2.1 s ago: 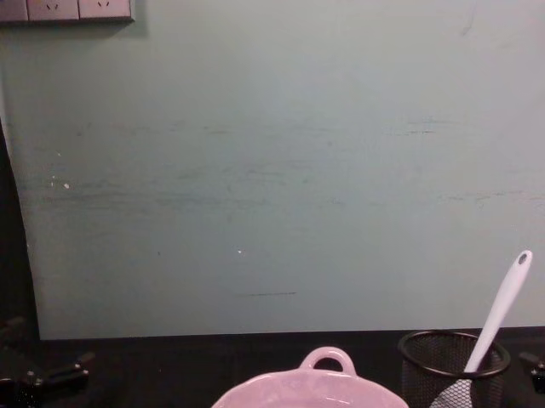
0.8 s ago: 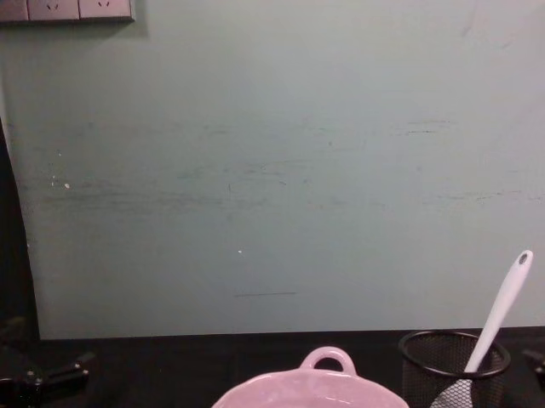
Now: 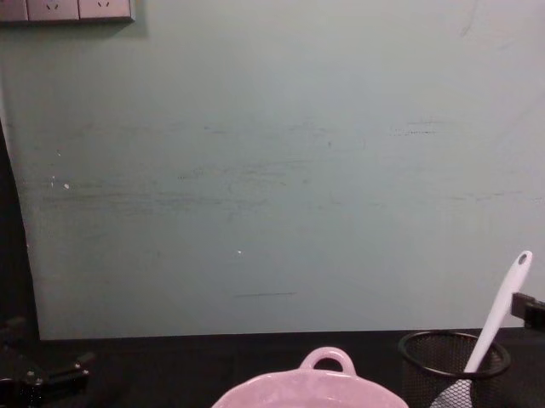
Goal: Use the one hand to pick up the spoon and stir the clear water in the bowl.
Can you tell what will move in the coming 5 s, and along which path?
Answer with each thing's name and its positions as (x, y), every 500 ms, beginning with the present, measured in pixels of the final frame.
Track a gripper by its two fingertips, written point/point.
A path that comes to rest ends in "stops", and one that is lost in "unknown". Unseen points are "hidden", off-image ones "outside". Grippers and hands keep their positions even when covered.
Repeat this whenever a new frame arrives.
white silicone spatula: (482, 345) (482, 345) (482, 345) (482, 346) (481, 338) (474, 308) (464, 275) (454, 242) (431, 239) (360, 263) (312, 333)
robot's right gripper: (517, 303)/outside (483, 282)/(540, 300) (482, 271)/(526, 300) (492, 275)/(514, 292) (501, 270)/(508, 274) (476, 198)/(483, 199) (440, 137)/(447, 136) (437, 137)/(444, 136) (441, 135)/(448, 135) (337, 158)/(345, 157) (291, 247)/(299, 244)

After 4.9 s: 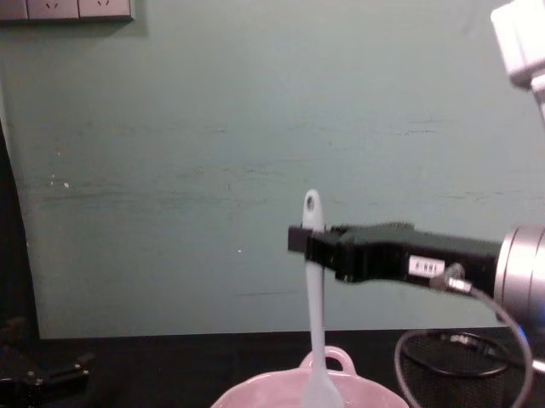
white silicone spatula: (318, 329) (274, 360) (280, 348) (292, 333) (323, 339) (322, 347) (268, 349) (280, 340) (304, 339) (283, 348) (265, 348)
robot's right gripper: (296, 236)/(303, 234) (251, 277)/(259, 274) (239, 272)/(248, 270) (272, 249)/(279, 248) (308, 252)/(315, 250) (306, 261)/(313, 258) (239, 268)/(247, 266) (255, 251)/(263, 249) (312, 255)/(320, 253) (291, 261)/(299, 259) (232, 263)/(241, 262)

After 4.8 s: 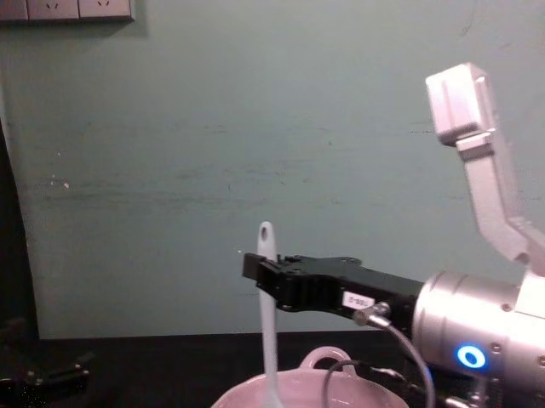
white silicone spatula: (270, 353) (258, 342) (305, 341) (333, 344) (301, 356) (266, 354) (284, 337) (330, 338) (305, 355) (253, 354) (278, 339)
robot's right gripper: (251, 263)/(259, 261) (241, 254)/(249, 253) (294, 243)/(301, 242) (322, 255)/(330, 253) (278, 272)/(286, 270) (237, 269)/(246, 267) (265, 250)/(273, 249) (309, 251)/(317, 249) (285, 268)/(293, 266) (229, 267)/(238, 264) (236, 253)/(244, 251)

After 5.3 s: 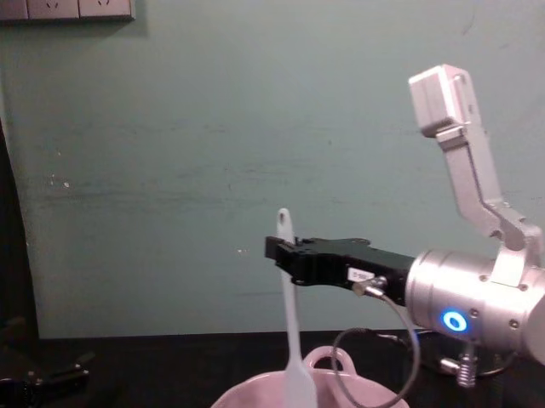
white silicone spatula: (293, 331) (332, 339) (288, 356) (250, 353) (265, 343) (297, 341) (303, 340) (303, 339) (302, 338) (303, 338) (282, 347)
robot's right gripper: (271, 245)/(279, 243) (311, 252)/(319, 250) (262, 275)/(270, 272) (217, 268)/(226, 266) (252, 252)/(260, 250) (285, 253)/(293, 251) (280, 247)/(288, 245) (281, 247)/(289, 246) (281, 248)/(289, 246) (281, 248)/(289, 246) (271, 259)/(279, 256)

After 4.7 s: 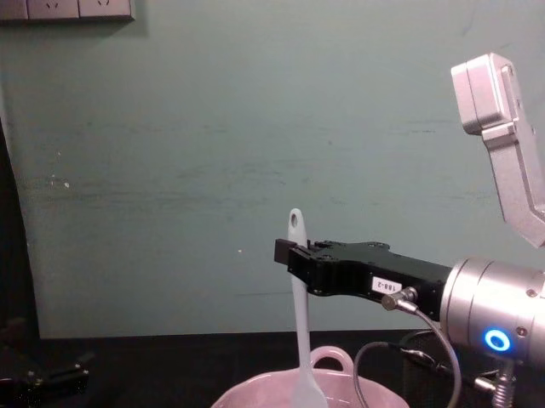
white silicone spatula: (303, 338) (267, 354) (288, 344) (308, 335) (330, 237) (415, 224) (443, 294) (441, 333) (442, 334) (445, 342) (457, 338)
robot's right gripper: (282, 248)/(290, 246) (243, 267)/(251, 264) (229, 247)/(237, 245) (287, 247)/(295, 245) (314, 138)/(323, 137) (407, 113)/(416, 112) (440, 202)/(448, 202) (435, 255)/(443, 256) (442, 251)/(449, 252) (447, 261)/(454, 263) (465, 259)/(473, 262)

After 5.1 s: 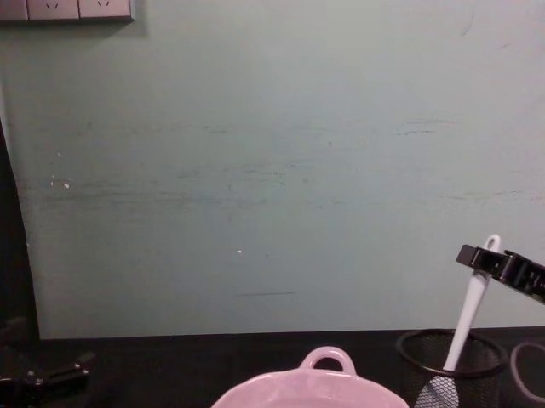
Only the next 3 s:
white silicone spatula: (460, 337) (465, 339) (470, 342) stops
robot's right gripper: (466, 254)/(478, 260) (505, 282)/(543, 300) (543, 335)/outside (519, 350)/outside (511, 354)/outside stops

